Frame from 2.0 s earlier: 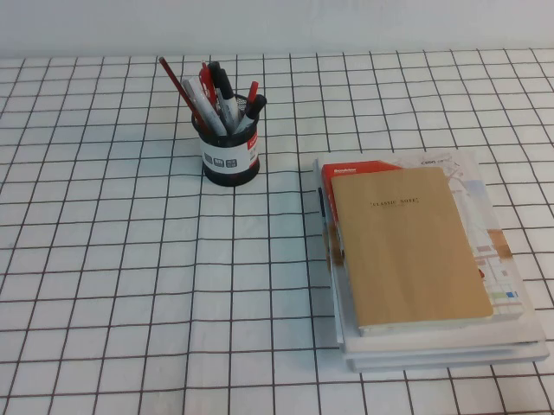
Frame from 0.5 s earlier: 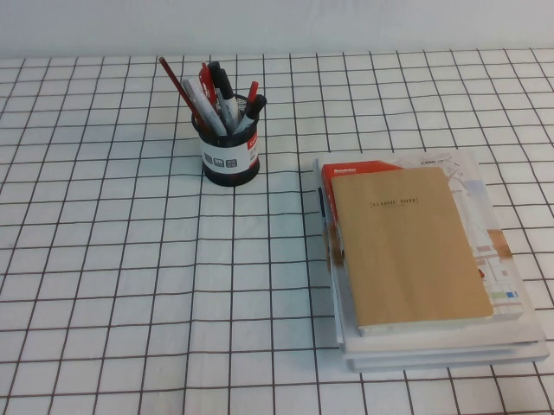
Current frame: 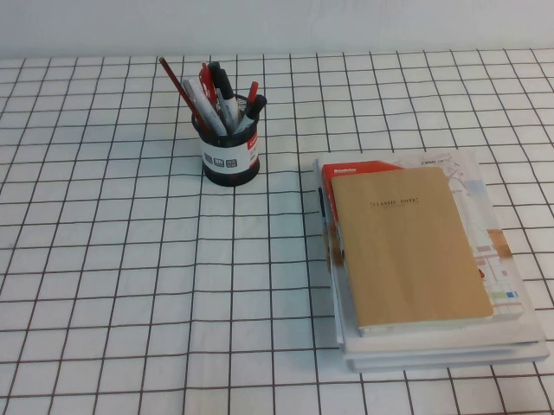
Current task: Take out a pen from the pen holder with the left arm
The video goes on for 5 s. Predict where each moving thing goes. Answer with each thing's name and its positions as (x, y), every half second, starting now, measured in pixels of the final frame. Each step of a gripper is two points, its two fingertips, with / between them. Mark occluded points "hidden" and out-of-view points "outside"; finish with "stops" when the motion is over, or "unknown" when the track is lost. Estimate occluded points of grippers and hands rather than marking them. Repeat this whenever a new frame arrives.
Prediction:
black robot gripper: outside outside outside (36, 227)/(50, 271) (90, 132)/(100, 161) (100, 109)/(111, 137) (113, 127)/(127, 153) (133, 142)/(154, 159) (138, 111)/(163, 117) (143, 81)/(172, 75) (149, 63)/(180, 51)

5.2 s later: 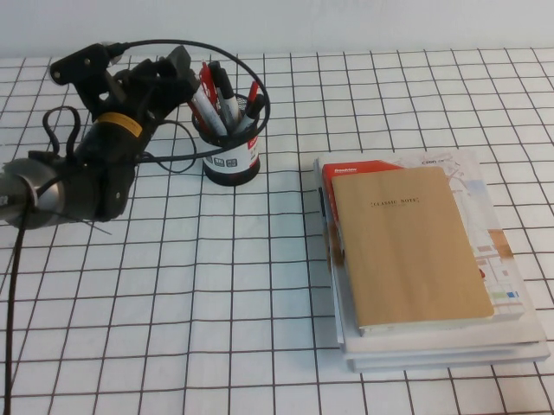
red pencil: (197, 113) (197, 113) (191, 105) (169, 80) (151, 137) (154, 213) (206, 231) (234, 236) (251, 241) (270, 248) (289, 255)
black robot gripper: (152, 64)/(183, 51) (162, 62)/(180, 53) (163, 54)/(174, 47) (142, 29)/(152, 26) (132, 81)/(142, 78) (143, 153)/(154, 152) (202, 179)/(215, 183) (229, 194)/(246, 199) (242, 209)/(262, 215) (221, 203)/(243, 206) (188, 189)/(210, 186)

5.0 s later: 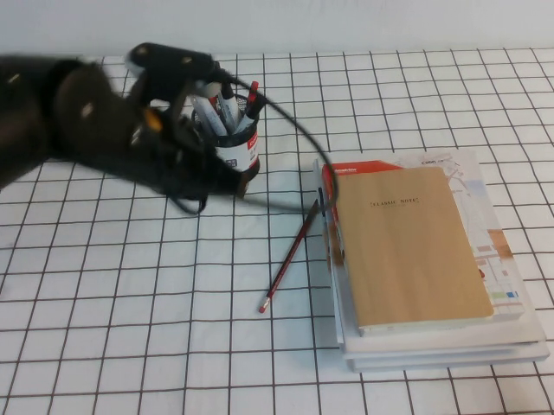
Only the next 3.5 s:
black robot gripper: (186, 188)/(208, 185) (111, 228)/(118, 318) (74, 261)/(81, 370) (52, 273)/(64, 391) outside outside outside outside

